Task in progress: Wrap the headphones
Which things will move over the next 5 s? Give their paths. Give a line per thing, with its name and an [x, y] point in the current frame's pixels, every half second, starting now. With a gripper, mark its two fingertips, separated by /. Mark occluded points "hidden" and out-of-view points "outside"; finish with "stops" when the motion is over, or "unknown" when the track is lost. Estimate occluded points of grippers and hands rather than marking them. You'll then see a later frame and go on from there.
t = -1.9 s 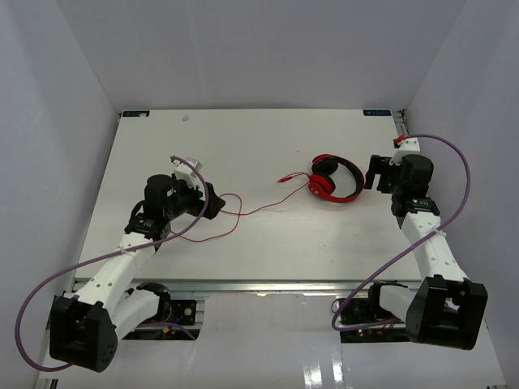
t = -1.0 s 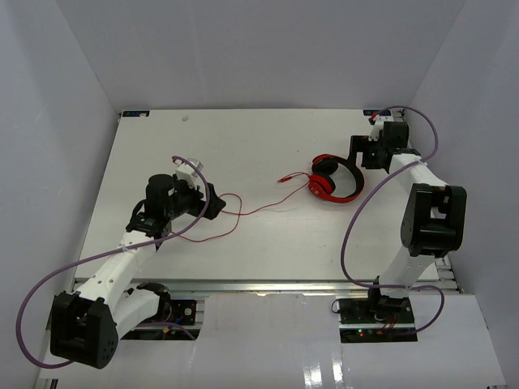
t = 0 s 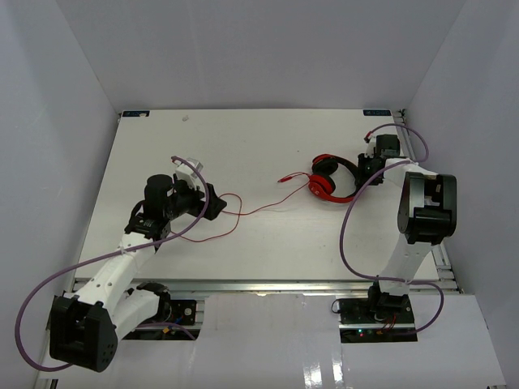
red and black headphones: [333, 179] [337, 175] [336, 179] [334, 180] [335, 180] [333, 185] [327, 197] [307, 210] [293, 203] [290, 187] [286, 173]
thin red headphone cable: [241, 212] [242, 213] [241, 227] [238, 228] [237, 223] [236, 211] [243, 200] [242, 195] [240, 195] [239, 197] [237, 199]
robot's left gripper: [206, 194]/[226, 203] [242, 204]/[254, 221] [277, 218]/[289, 243] [274, 211]/[289, 230] [274, 216]/[274, 216] [238, 186]/[238, 186] [264, 166]/[264, 166] [272, 162]/[272, 162] [271, 156]/[271, 156] [272, 164]/[272, 164] [276, 176]/[276, 176]
robot's right gripper: [356, 183]/[361, 183] [364, 169]/[367, 169] [364, 169]/[366, 168] [361, 170]/[363, 169] [362, 170]/[364, 169] [361, 170]/[363, 170] [349, 172]/[351, 170] [325, 182]/[326, 180] [316, 180]/[318, 179] [317, 168]/[319, 167] [312, 156]/[315, 155]

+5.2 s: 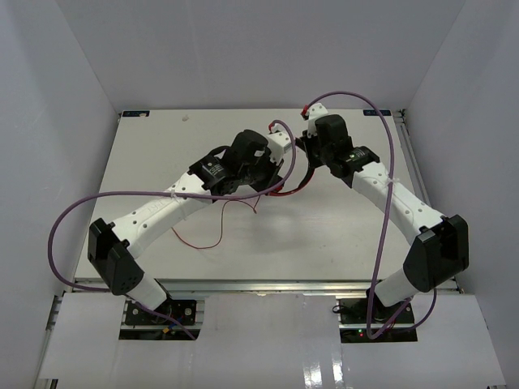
red and black headphones: [284, 169] [283, 167] [295, 156] [298, 149] [299, 149] [300, 151] [304, 151] [313, 147] [331, 137] [345, 132] [350, 132]
thin red headphone cable: [236, 200] [239, 202] [249, 205] [250, 204] [251, 206] [255, 210] [261, 213] [268, 214] [271, 215] stops
robot's left gripper: [277, 183]/[277, 183] [292, 185]/[292, 185] [307, 209]/[307, 209] [311, 213]/[311, 213] [300, 217]/[302, 218] [308, 215]/[309, 216] [326, 234]/[327, 235] [313, 252]/[313, 252] [297, 258]/[297, 258] [288, 254]/[288, 254] [274, 247]/[274, 247]
robot's right gripper: [308, 154]/[310, 153] [306, 156]/[309, 156] [316, 153]/[319, 153] [324, 150]/[326, 150] [326, 153]/[327, 153] [327, 156]/[329, 156] [328, 155]/[330, 156] [343, 149]/[345, 150] [357, 142]/[359, 143] [371, 142]/[372, 143] [376, 142]/[377, 142]

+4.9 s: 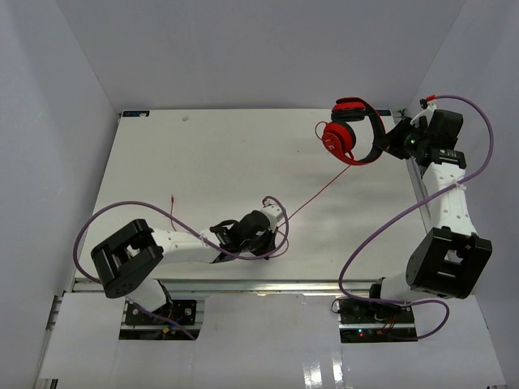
red and black headphones: [349, 132] [350, 134] [340, 157] [337, 164] [335, 166] [324, 179] [310, 199] [298, 213] [295, 203] [293, 190] [288, 171]
thin red headphone cable: [275, 215] [275, 215] [265, 212] [262, 211] [258, 205] [255, 202] [255, 203] [253, 203] [255, 200] [256, 199] [255, 188]
robot's left gripper: [275, 249]/[275, 249] [269, 238]/[269, 238] [279, 216]/[279, 216] [273, 219]/[273, 219] [255, 208]/[255, 208] [267, 185]/[267, 185] [270, 187]/[270, 187] [272, 185]/[272, 185] [273, 179]/[273, 179] [280, 188]/[280, 188] [287, 177]/[290, 175]
robot's right gripper: [375, 142]/[377, 142] [376, 141]/[378, 142] [364, 146]/[366, 145] [361, 149]/[363, 148] [364, 148]/[366, 148] [345, 156]/[346, 154] [332, 175]/[333, 173] [316, 182]/[317, 180] [319, 174]/[321, 172] [320, 165]/[322, 164] [315, 154]/[317, 153]

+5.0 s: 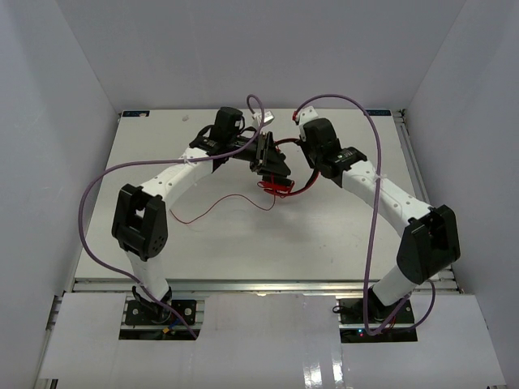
red and black headphones: [288, 169] [292, 153] [297, 136] [302, 130] [307, 128] [310, 134] [310, 168] [311, 197] [308, 207] [302, 206] [294, 184]
thin red headphone cable: [255, 187] [261, 181] [277, 178] [289, 178] [292, 178] [293, 179] [292, 193] [287, 202] [287, 201] [283, 200] [281, 185]
robot's left gripper: [288, 175]/[291, 173] [293, 194]/[298, 192] [308, 210]/[312, 211] [298, 232]/[301, 233] [295, 233]/[296, 233] [291, 232]/[291, 232] [278, 210]/[278, 210] [266, 181]/[266, 181] [268, 174]/[268, 174] [270, 175]/[270, 175] [275, 173]/[275, 173]
robot's right gripper: [315, 153]/[317, 152] [322, 142]/[324, 141] [329, 132]/[331, 132] [334, 132]/[337, 132] [338, 133]/[340, 133] [340, 135]/[342, 136] [333, 153]/[335, 152] [335, 173]/[337, 171] [330, 178]/[331, 176] [323, 171]/[324, 169] [318, 151]/[320, 150]

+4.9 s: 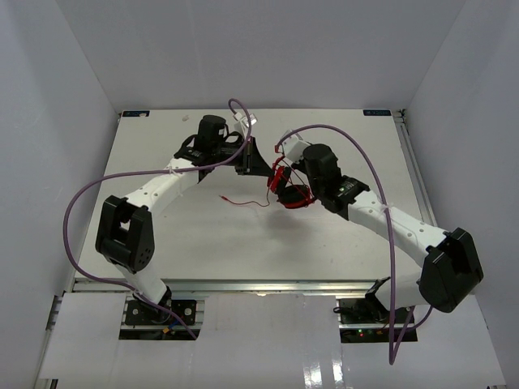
red and black headphones: [295, 186] [284, 173] [287, 161] [296, 148] [302, 141] [304, 146] [306, 153] [302, 169] [300, 185] [290, 204] [282, 207]
thin red headphone cable: [281, 186] [277, 178] [280, 168] [290, 163] [298, 162] [301, 167] [302, 171] [297, 180] [296, 193] [288, 209] [280, 208]
robot's left gripper: [274, 174]/[274, 174] [281, 162]/[281, 162] [295, 169]/[297, 167] [308, 182]/[312, 181] [310, 212]/[310, 212] [303, 216]/[303, 216] [300, 216]/[300, 216] [287, 203]/[287, 203] [281, 212]/[281, 213] [273, 203]/[273, 204] [263, 193]/[265, 193]
robot's right gripper: [319, 153]/[321, 151] [313, 146]/[316, 145] [319, 146]/[321, 145] [328, 141]/[331, 140] [333, 137]/[336, 137] [337, 144]/[339, 144] [331, 150]/[333, 150] [327, 156]/[330, 155] [321, 169]/[323, 168] [310, 188]/[312, 186] [305, 189]/[307, 188]

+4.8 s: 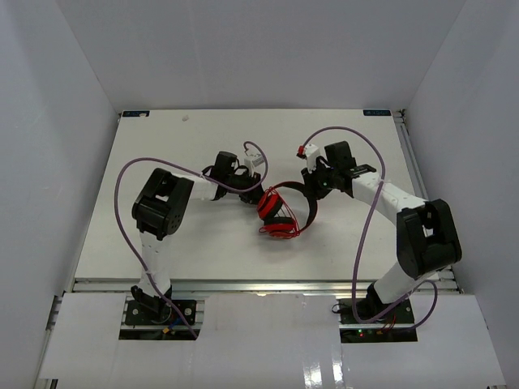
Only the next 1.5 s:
red and black headphones: [284, 211] [280, 199] [280, 193] [280, 193]
thin red headphone cable: [282, 213] [278, 201] [276, 194] [277, 194]
robot's left gripper: [269, 202]/[270, 202] [253, 184]/[256, 184] [204, 159]/[216, 156] [199, 180]/[215, 185]
robot's right gripper: [304, 193]/[306, 192] [302, 180]/[304, 179] [294, 183]/[314, 170] [338, 165]/[366, 156]

